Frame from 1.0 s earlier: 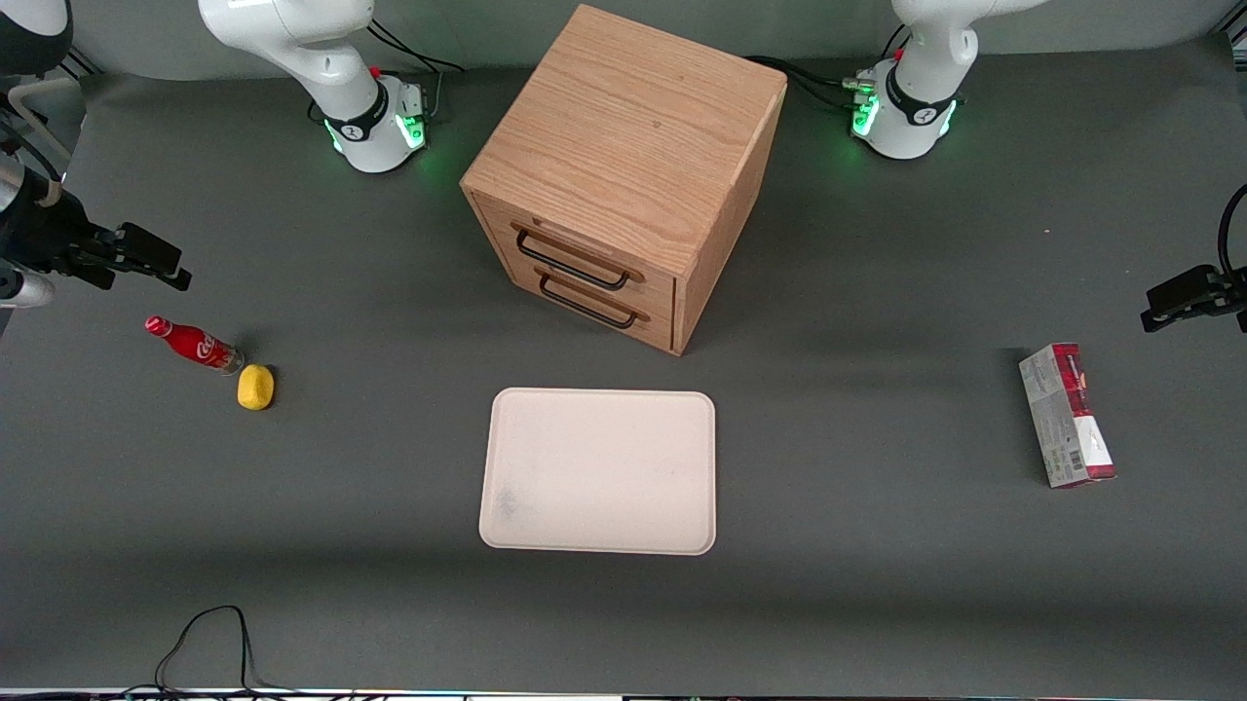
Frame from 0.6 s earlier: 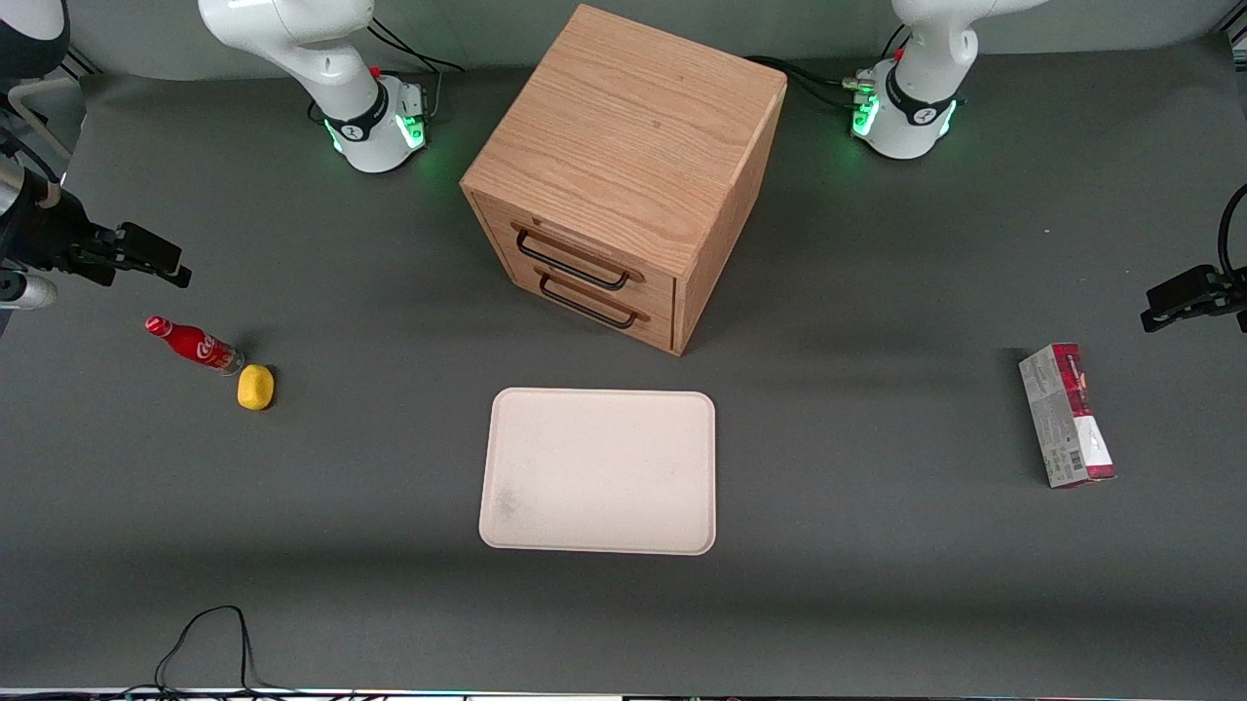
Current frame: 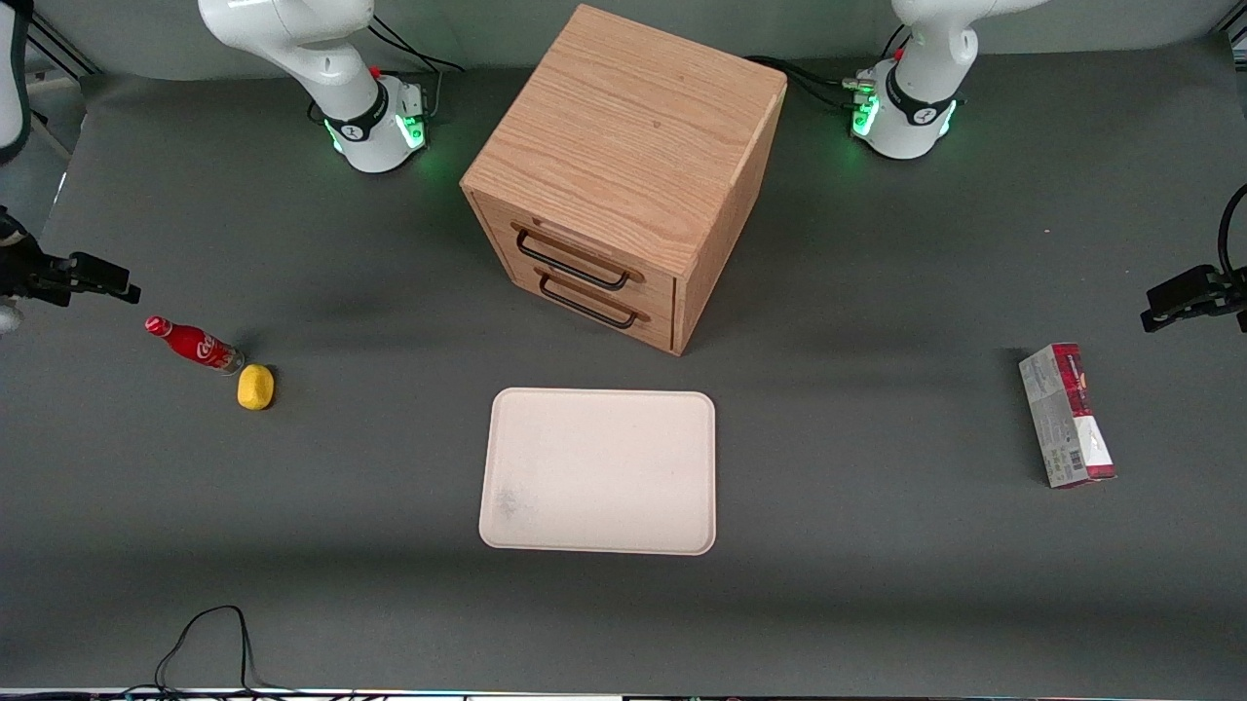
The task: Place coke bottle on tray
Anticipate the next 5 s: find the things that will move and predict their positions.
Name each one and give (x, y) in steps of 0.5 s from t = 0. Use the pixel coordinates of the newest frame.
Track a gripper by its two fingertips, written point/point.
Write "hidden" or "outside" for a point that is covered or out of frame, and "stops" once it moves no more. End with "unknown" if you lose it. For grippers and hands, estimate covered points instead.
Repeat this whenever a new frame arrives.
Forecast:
red coke bottle: (197, 345) (197, 345) (197, 345) (197, 346) (196, 351) (188, 356) (197, 365) (346, 403) (413, 447) (481, 491) (516, 510)
gripper: (73, 300)/(137, 298) (117, 325)/(172, 319) (134, 331)/(187, 324) (153, 331)/(187, 327) (164, 338)/(182, 335) (139, 341)/(161, 336) (143, 345)/(171, 338) (331, 398)/(355, 389) (447, 469)/(468, 461) (468, 493)/(489, 486) (446, 503)/(503, 486)

